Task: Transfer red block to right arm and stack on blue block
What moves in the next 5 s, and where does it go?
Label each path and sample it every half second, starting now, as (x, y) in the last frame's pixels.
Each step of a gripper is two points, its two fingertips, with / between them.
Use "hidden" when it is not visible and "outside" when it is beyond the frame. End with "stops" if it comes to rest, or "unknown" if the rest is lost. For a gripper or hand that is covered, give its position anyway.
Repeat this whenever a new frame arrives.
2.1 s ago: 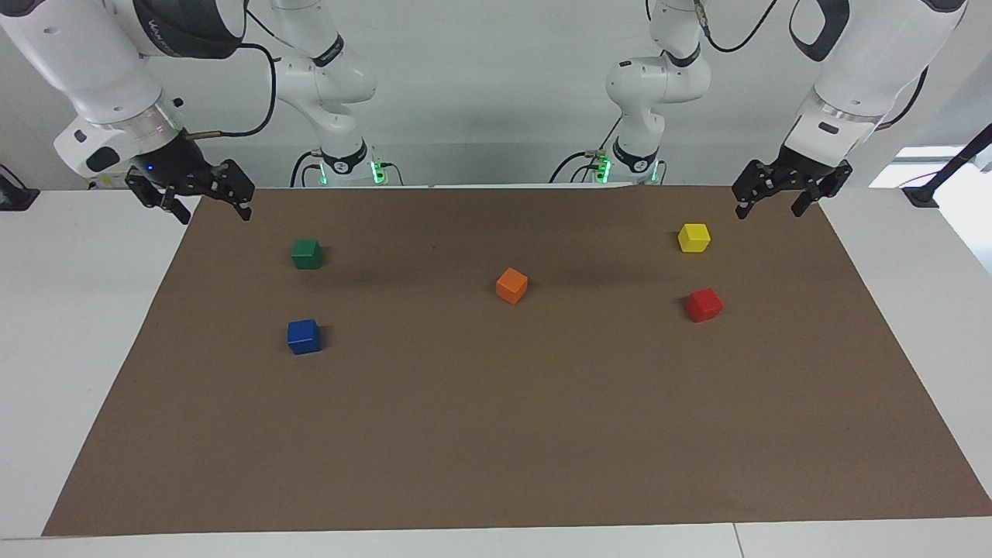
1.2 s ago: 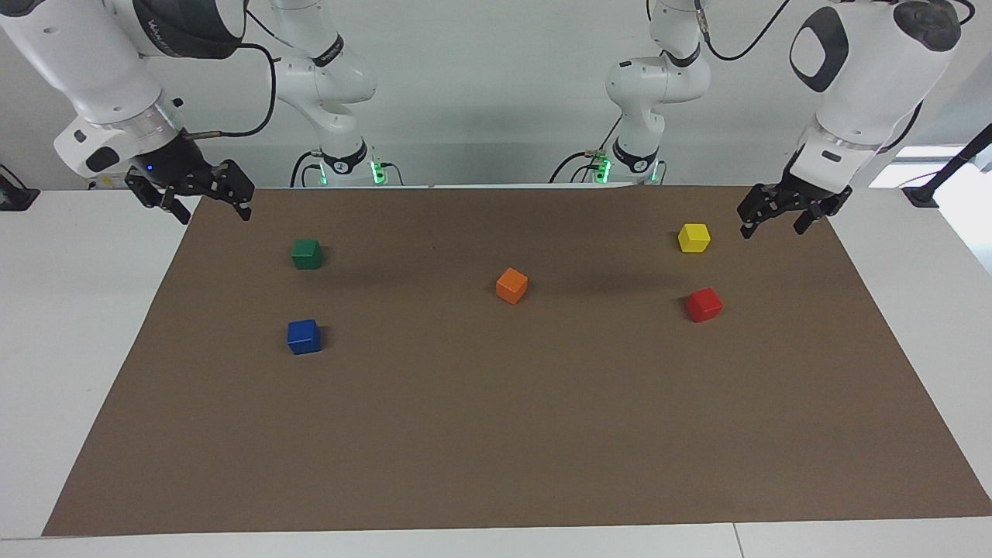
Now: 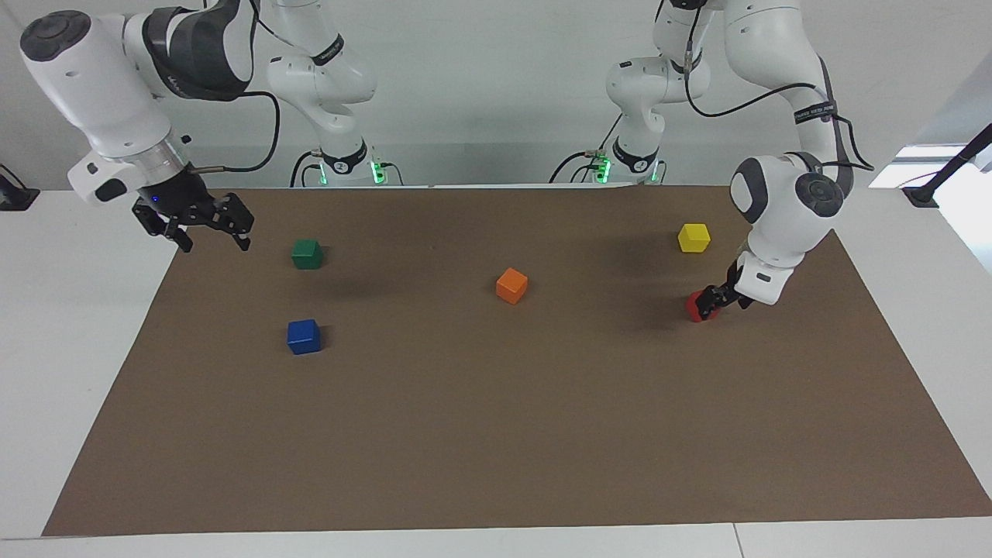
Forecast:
red block: (704, 305) (705, 307) (705, 307) (705, 307) (700, 307) (666, 292) (574, 272) (517, 258) (488, 257) (471, 256) (454, 252)
robot's left gripper: (708, 314)/(746, 304) (701, 316)/(735, 304) (699, 316)/(733, 302) (695, 314)/(720, 305) (704, 318)/(721, 308) (658, 303)/(669, 289) (584, 282)/(588, 265) (533, 269)/(530, 249) (502, 275)/(493, 252) (469, 263)/(463, 242) (459, 264)/(453, 243)
robot's right gripper: (189, 246)/(243, 245) (202, 261)/(255, 258) (237, 274)/(283, 267) (300, 280)/(326, 255) (361, 286)/(359, 258) (389, 277)/(375, 242) (416, 271)/(402, 235) (431, 273)/(417, 242) (437, 266)/(422, 237) (443, 264)/(430, 236) (448, 267)/(437, 239)

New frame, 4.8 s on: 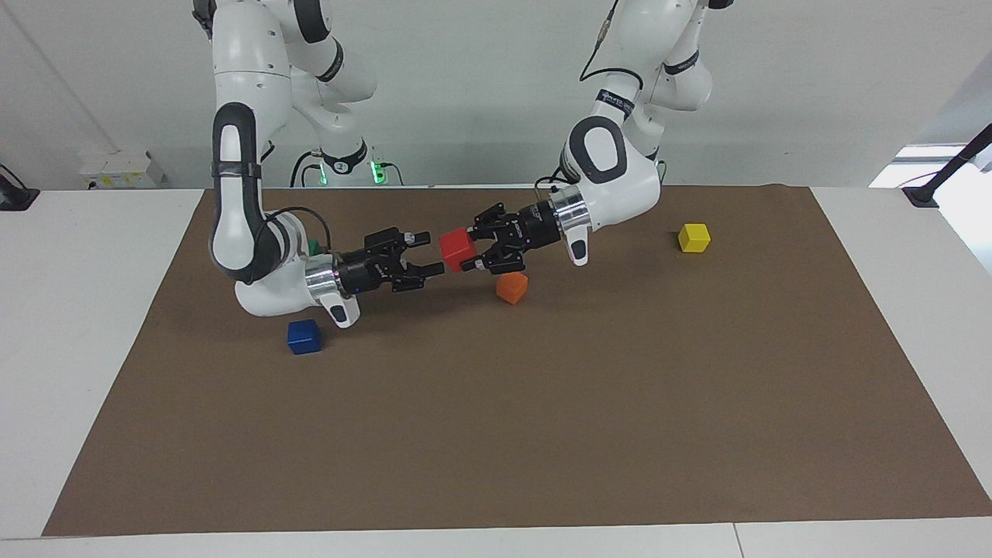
red block: (457, 250) (450, 254) (445, 258) (445, 260) (446, 262) (446, 265) (445, 268) (445, 271) (434, 280) (369, 286) (305, 302)
robot's left gripper: (465, 262)/(460, 241) (454, 267)/(449, 245) (452, 270)/(447, 249) (452, 272)/(447, 252) (453, 275)/(448, 254) (453, 274)/(448, 253) (458, 277)/(451, 248) (484, 281)/(471, 246) (551, 281)/(546, 250) (637, 276)/(649, 254) (701, 257)/(742, 251)
robot's right gripper: (443, 266)/(431, 238) (454, 267)/(443, 240) (455, 269)/(446, 241) (457, 267)/(449, 243) (458, 264)/(452, 247) (458, 264)/(452, 247) (457, 267)/(451, 251) (456, 268)/(450, 252) (443, 281)/(442, 264) (373, 280)/(389, 268) (281, 299)/(309, 296)

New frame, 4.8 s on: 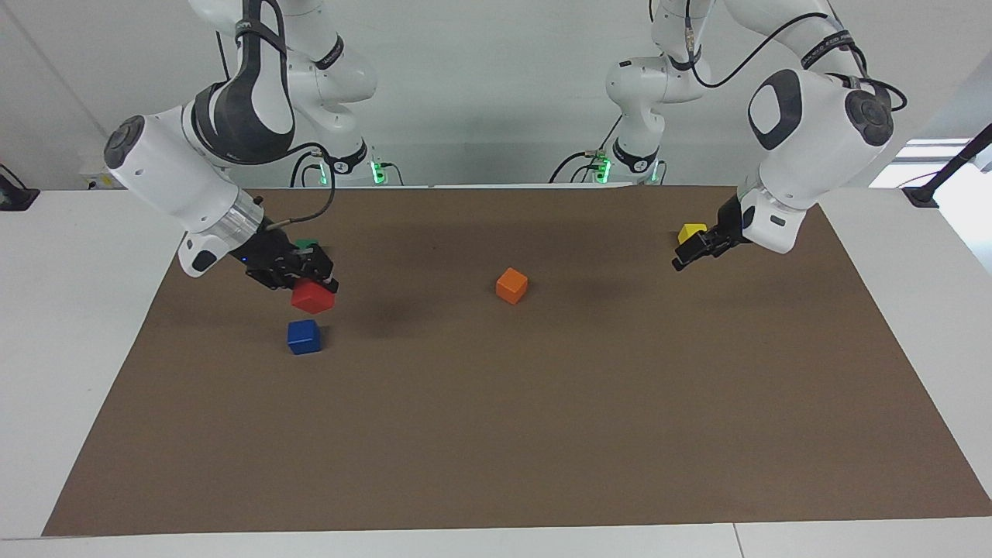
red block: (312, 296) (291, 314) (278, 323) (283, 318) (293, 318) (287, 321) stops
robot's left gripper: (677, 265)/(711, 251) (740, 249)/(786, 253) (758, 220)/(808, 221) (756, 206)/(807, 204) (769, 200)/(820, 198) (762, 196)/(813, 194) (760, 195)/(810, 192) (754, 195)/(805, 194) (743, 198)/(794, 197) stops
robot's right gripper: (312, 292)/(336, 287) (265, 316)/(296, 312) (264, 323)/(294, 319) (275, 314)/(303, 315) (283, 316)/(311, 317) (273, 318)/(301, 318) (273, 321)/(302, 321) stops

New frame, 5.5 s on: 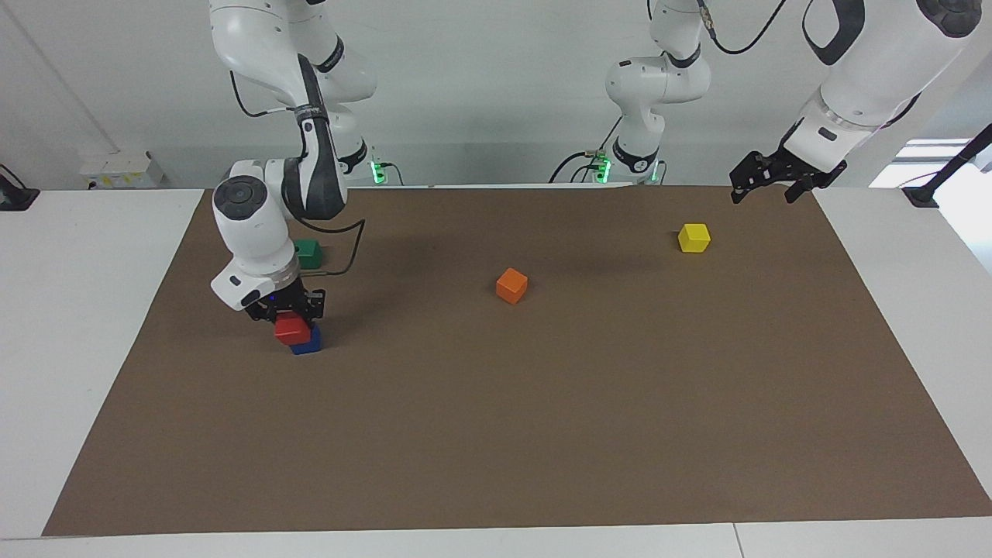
robot's right gripper: (279, 326)/(308, 325) (279, 326)/(308, 325) (280, 326)/(309, 325) (271, 323)/(317, 322) (273, 323)/(321, 321) (264, 295)/(315, 293) (246, 233)/(300, 231) (219, 195)/(275, 190) (194, 196)/(251, 193) (176, 196)/(232, 196) (176, 196)/(232, 196)

